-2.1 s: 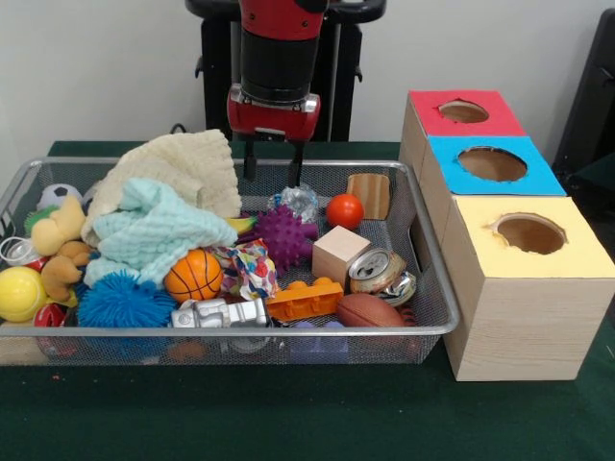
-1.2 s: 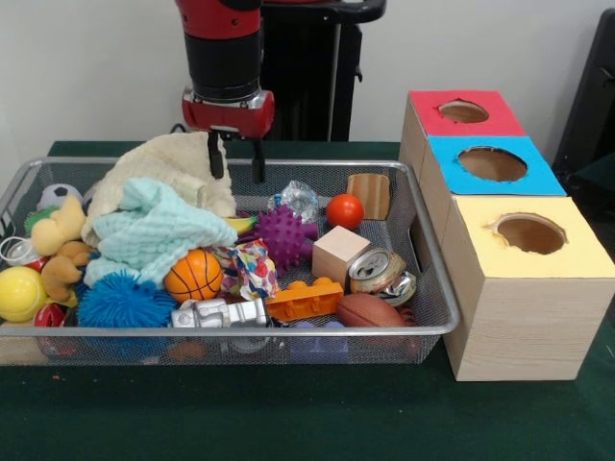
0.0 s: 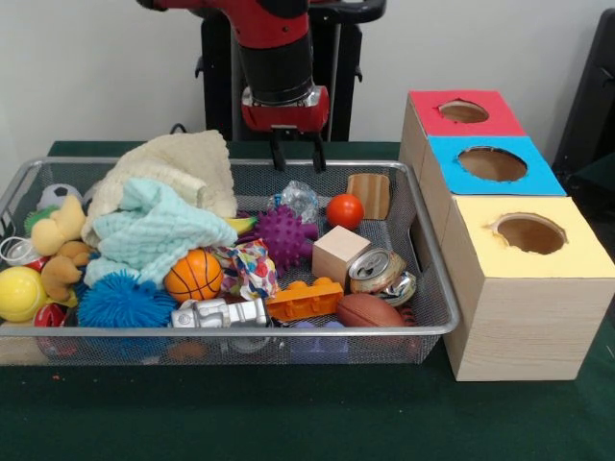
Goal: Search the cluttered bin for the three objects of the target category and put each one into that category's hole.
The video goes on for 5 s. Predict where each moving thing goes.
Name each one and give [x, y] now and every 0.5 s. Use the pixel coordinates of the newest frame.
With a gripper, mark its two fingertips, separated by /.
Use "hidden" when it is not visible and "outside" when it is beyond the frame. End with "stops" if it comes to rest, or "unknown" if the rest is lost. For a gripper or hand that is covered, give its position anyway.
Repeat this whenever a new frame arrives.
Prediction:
crushed clear plastic bottle: [295, 203] [302, 204] [308, 206] [309, 207] [306, 207] [306, 210] [308, 216] [300, 217] [289, 205] [281, 202] [281, 202]
small red ball: [345, 212] [345, 212] [353, 214] [357, 214] [357, 217] [361, 215] [368, 213] stops
gripper: [311, 172]/[282, 171] [321, 190]/[293, 190] [323, 202]/[295, 201] [322, 207]/[294, 207] [317, 207]/[289, 208] [304, 211]/[303, 211] [295, 215]/[295, 215] [286, 201]/[286, 201] [271, 179]/[271, 179] [278, 174]/[278, 174] [302, 179]/[280, 177]

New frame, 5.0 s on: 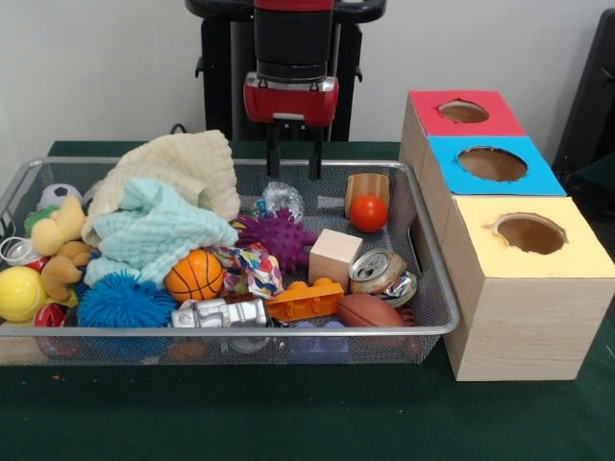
gripper: [290, 177]/[288, 177] [303, 184]/[271, 181] [281, 185]/[251, 180] [265, 185]/[237, 180] [265, 184]/[238, 180] [281, 172]/[254, 169] [299, 161]/[272, 160] stops

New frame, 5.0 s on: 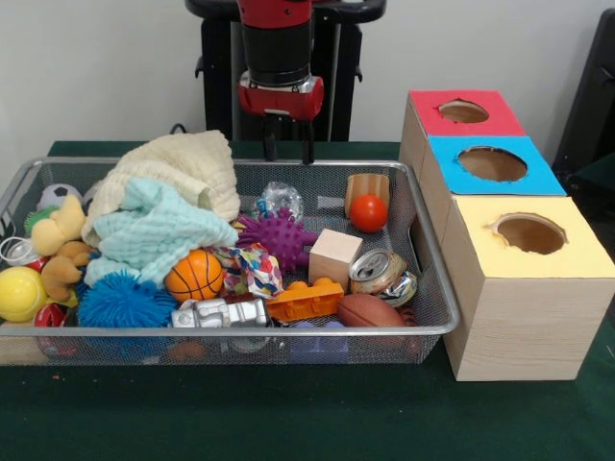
gripper: [300, 163]/[272, 160] [293, 164]/[264, 160] [279, 166]/[250, 160] [273, 165]/[244, 160] [266, 171]/[238, 166] [270, 184]/[243, 180] [284, 192]/[257, 188] [287, 202]/[260, 198] [286, 216]/[260, 214] [282, 215]/[270, 214] [292, 204]/[278, 203]

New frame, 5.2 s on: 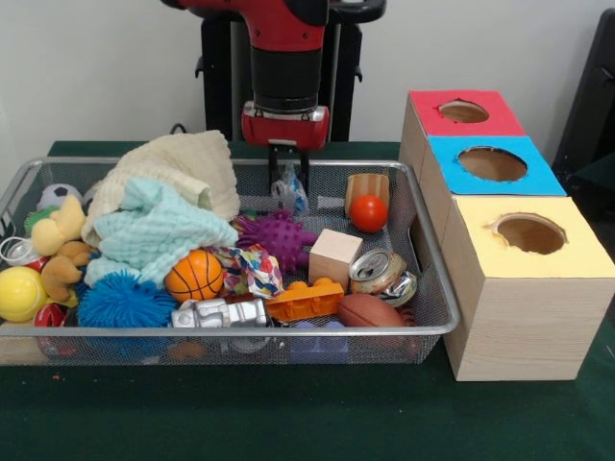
crushed clear plastic bottle: [290, 191] [274, 169] [310, 135] [356, 116] [395, 110] [417, 108] [435, 109] [437, 123] [437, 145] [459, 146] [480, 145]
gripper: [291, 195]/[277, 194] [274, 173]/[259, 171] [310, 140]/[295, 138] [368, 117]/[352, 115] [400, 118]/[382, 117] [416, 115]/[399, 114] [436, 115]/[419, 114] [439, 132]/[422, 130] [436, 152]/[420, 150] [479, 149]/[463, 147] [478, 150]/[463, 148]

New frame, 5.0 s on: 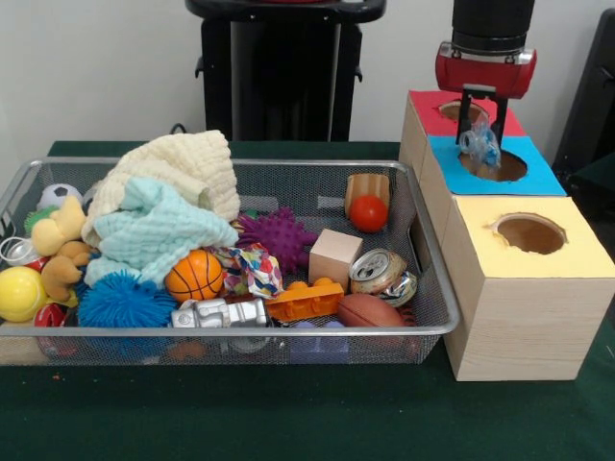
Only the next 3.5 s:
gripper: [479, 150]/[464, 148] [484, 158]/[450, 154] [484, 156]/[451, 152] [486, 146]/[452, 141] [507, 112]/[471, 109] [512, 99]/[476, 97] [452, 102]/[418, 96] [364, 109]/[332, 101]

